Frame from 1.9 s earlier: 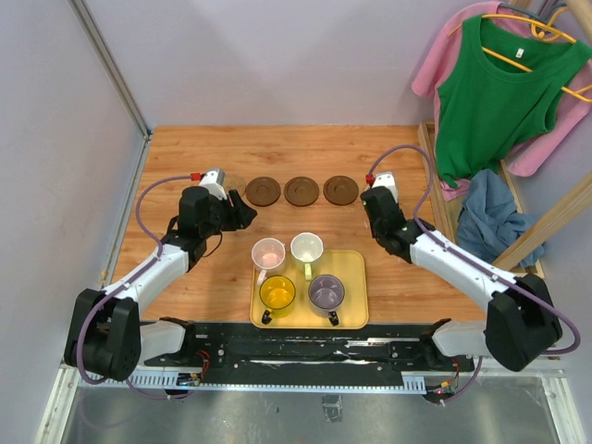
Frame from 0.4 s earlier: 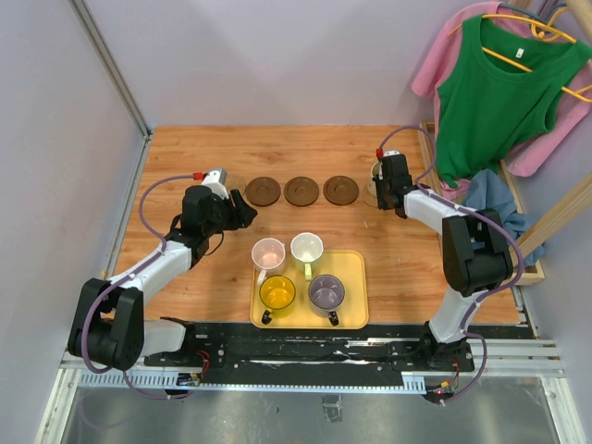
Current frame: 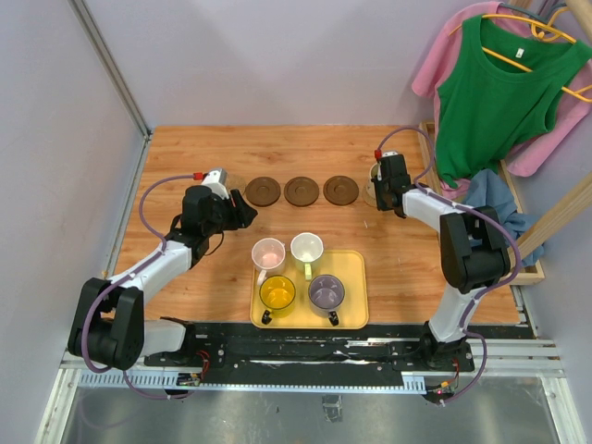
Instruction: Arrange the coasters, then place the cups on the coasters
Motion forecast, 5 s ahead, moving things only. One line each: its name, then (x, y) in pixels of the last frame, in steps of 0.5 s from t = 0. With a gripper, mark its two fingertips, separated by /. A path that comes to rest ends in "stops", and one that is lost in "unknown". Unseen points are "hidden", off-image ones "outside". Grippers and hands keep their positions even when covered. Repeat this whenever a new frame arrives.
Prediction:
robot's left gripper: (244, 212)/(256, 211) (244, 212)/(257, 211) (244, 212)/(257, 211) (244, 212)/(257, 211) (244, 212)/(257, 211) (244, 211)/(257, 210) (244, 216)/(260, 216) (245, 220)/(261, 220) (245, 225)/(261, 226) stops
robot's right gripper: (383, 203)/(386, 203) (382, 204)/(386, 204) (379, 199)/(389, 198) (372, 202)/(398, 199) (366, 196)/(399, 193) (343, 243)/(374, 233) (330, 294)/(358, 275) (326, 316)/(355, 297) (327, 319)/(353, 302) (336, 313)/(343, 308) (333, 314)/(343, 308)

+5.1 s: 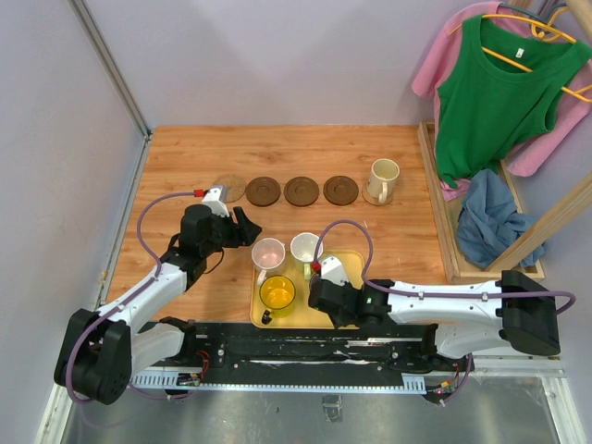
purple mug with black handle: (327, 294) (330, 290) (344, 273) hidden (339, 177) (339, 176) (340, 179) stops
robot's left gripper: (245, 228)/(261, 228) (245, 228)/(261, 228) (245, 228)/(261, 228) (246, 221)/(263, 221) (247, 212)/(264, 212) stops
robot's right gripper: (334, 314)/(342, 308) (340, 311)/(344, 309) (361, 274)/(366, 273) (356, 212)/(360, 211) (344, 190)/(349, 190) (343, 191)/(347, 190) (343, 196)/(347, 195) (343, 199)/(347, 199) (338, 200)/(351, 199) (340, 196)/(353, 195) (335, 204)/(367, 200)

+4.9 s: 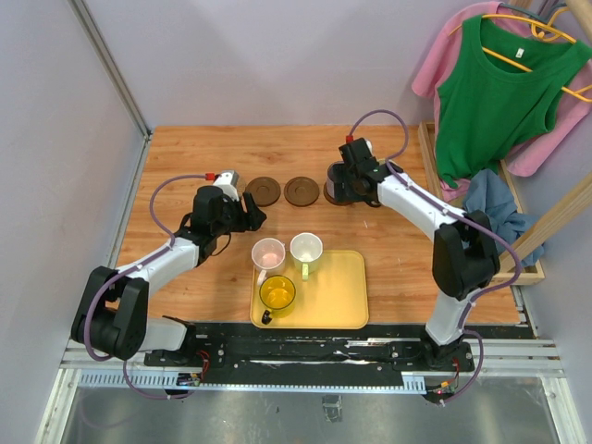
robot's left gripper: (249, 215)/(266, 215) (249, 213)/(266, 213) (247, 218)/(264, 218) (246, 222)/(263, 222) stops
robot's right gripper: (341, 198)/(364, 197) (316, 227)/(349, 218) (300, 258)/(332, 246) (299, 272)/(330, 260) (298, 277)/(329, 266) (302, 274)/(329, 265) (308, 275)/(334, 267) (305, 278)/(322, 271) (308, 275)/(312, 273) (305, 244)/(310, 242) (300, 202)/(304, 202)

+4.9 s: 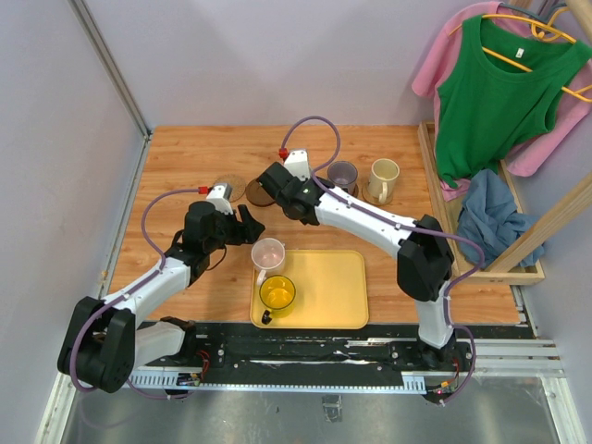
robot's left gripper: (247, 226)/(264, 226) (247, 229)/(264, 229) (247, 230)/(265, 231) (247, 231)/(265, 232) (247, 231)/(265, 232) (248, 232)/(265, 232) (248, 232)/(265, 232) (247, 230)/(265, 230) (242, 224)/(263, 225) (247, 248)/(269, 249) (243, 268)/(267, 266)
robot's right gripper: (300, 205)/(304, 204) (302, 195)/(306, 194) (299, 201)/(303, 201) (304, 198)/(308, 198) (303, 196)/(307, 196) (300, 199)/(304, 199) (294, 198)/(307, 197) (290, 201)/(313, 200) (295, 195)/(329, 192) (319, 203)/(353, 200) (319, 207)/(353, 203)

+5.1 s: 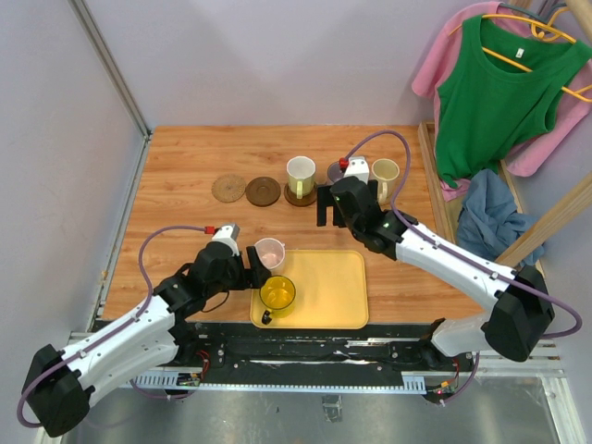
pink mug: (268, 258) (268, 258) (270, 257) (269, 257) (268, 256) (268, 251) (268, 222) (260, 193) (253, 181) (260, 180) (262, 179)
robot's left gripper: (247, 272)/(269, 272) (252, 272)/(268, 273) (258, 270)/(272, 272) (258, 273)/(272, 276) (262, 276)/(266, 277) (261, 269)/(265, 270) (264, 234)/(268, 235) (252, 197)/(256, 197) (249, 193)/(253, 193) (257, 191)/(261, 191) (258, 192)/(261, 193)
robot's right gripper: (321, 209)/(355, 205) (323, 208)/(357, 205) (323, 210)/(357, 207) (322, 212)/(356, 208) (321, 215)/(354, 212) (322, 220)/(355, 217) (331, 220)/(364, 217) (353, 208)/(389, 209) (362, 207)/(396, 209) (358, 205)/(392, 207) (355, 208)/(389, 208)

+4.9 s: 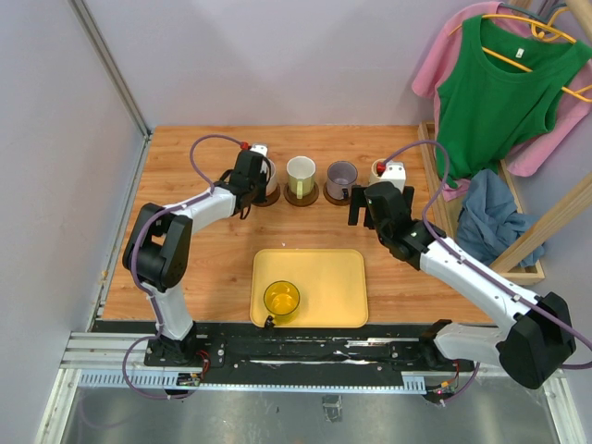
robot's left gripper: (258, 192)/(261, 192) (256, 195)/(260, 195) (256, 195)/(260, 196) (250, 194)/(264, 194) (240, 184)/(262, 184) (236, 236)/(267, 239) (254, 276)/(283, 283) (256, 306)/(285, 316) (262, 312)/(281, 319) (276, 316)/(278, 317) (272, 307)/(276, 309)
robot's right gripper: (356, 207)/(390, 208) (354, 207)/(388, 208) (352, 208)/(386, 209) (352, 208)/(386, 209) (352, 208)/(386, 209) (361, 206)/(394, 210) (360, 208)/(393, 211) (359, 212)/(392, 214) (359, 217)/(392, 220) (358, 218)/(390, 221) (358, 224)/(391, 226)

